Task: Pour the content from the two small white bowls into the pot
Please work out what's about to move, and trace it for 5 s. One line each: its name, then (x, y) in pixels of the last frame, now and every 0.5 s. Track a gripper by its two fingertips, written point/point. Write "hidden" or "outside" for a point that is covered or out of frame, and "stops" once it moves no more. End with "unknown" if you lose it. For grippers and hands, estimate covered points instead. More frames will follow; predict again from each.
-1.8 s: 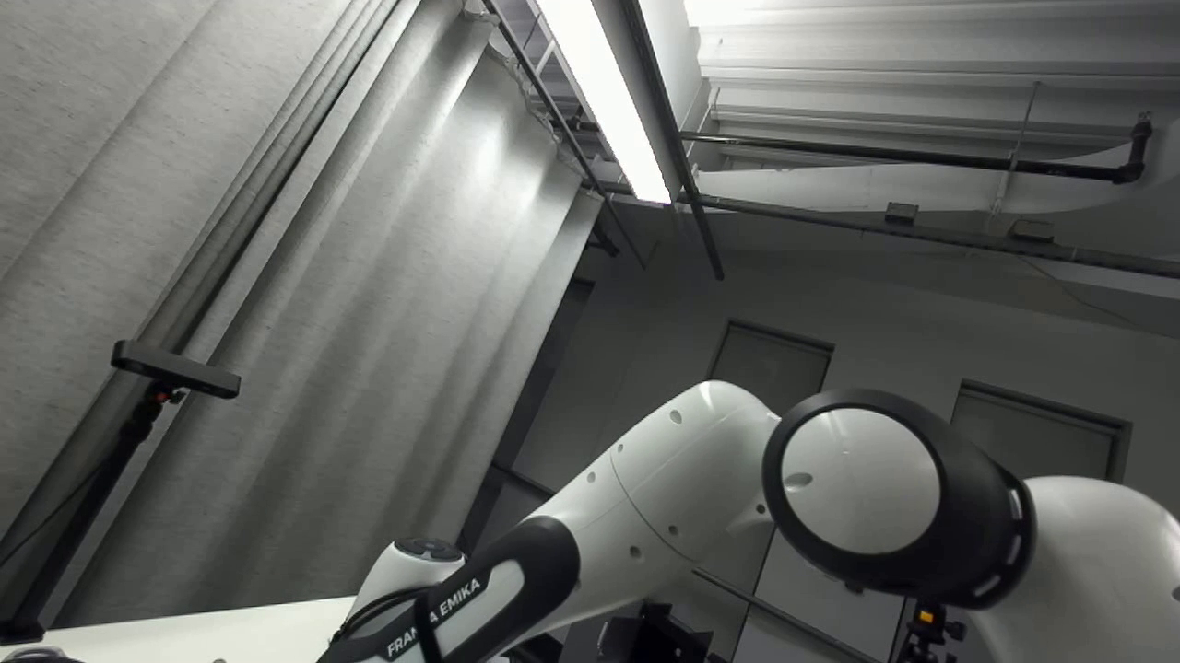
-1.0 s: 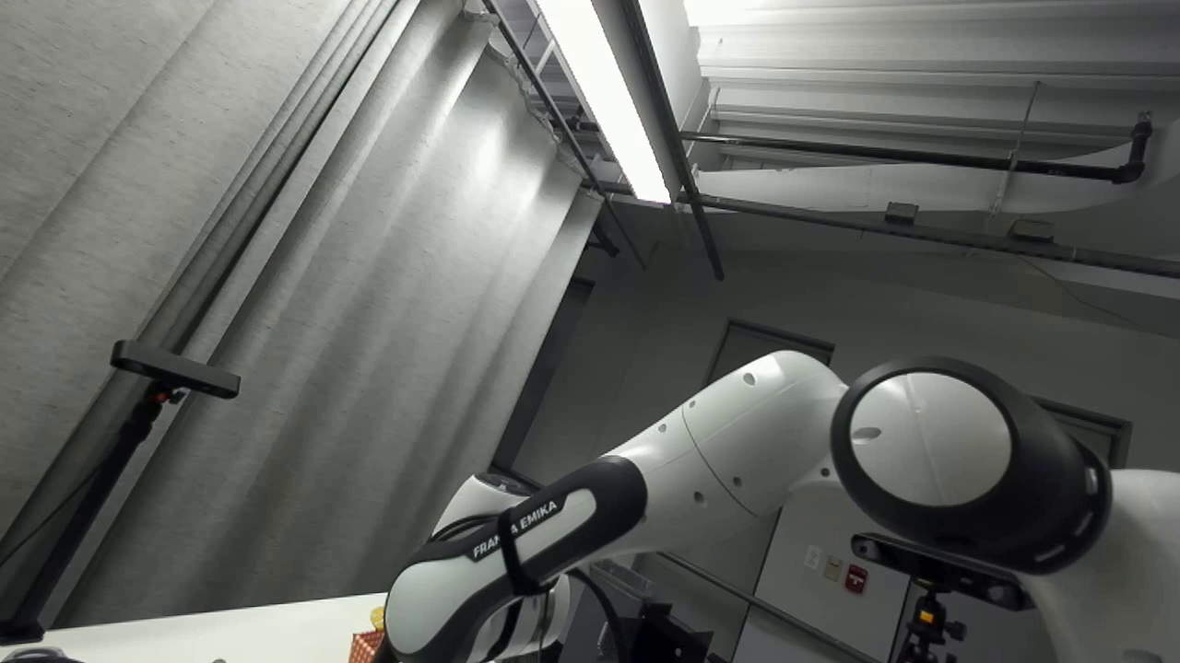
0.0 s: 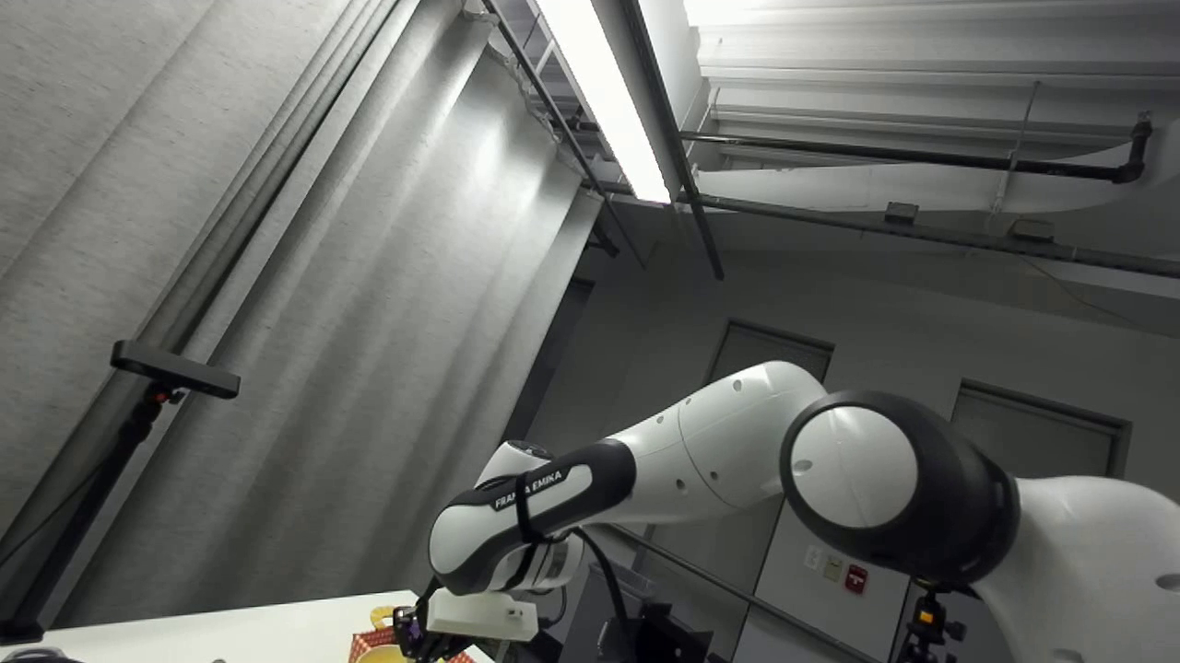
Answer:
gripper: outside outside outside outside outside outside outside outside outside outside (390, 645)/(388, 647)

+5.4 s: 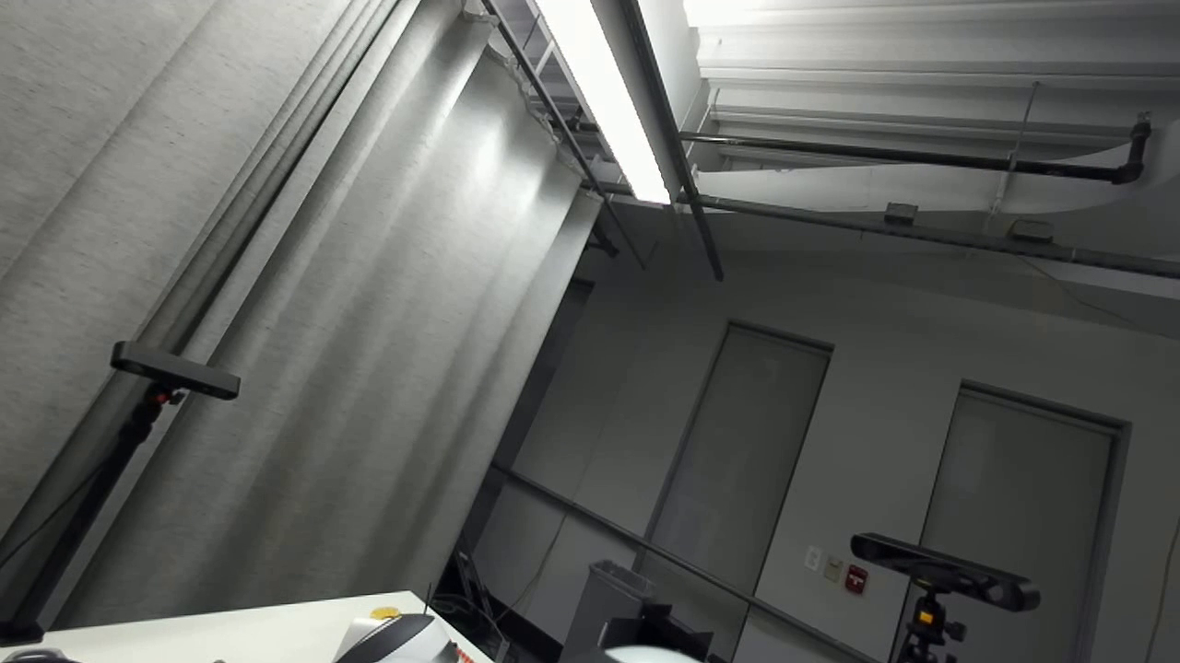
gripper: (393, 655)/(391, 657) outside outside (406, 647)/(404, 647) outside outside outside outside outside outside outside

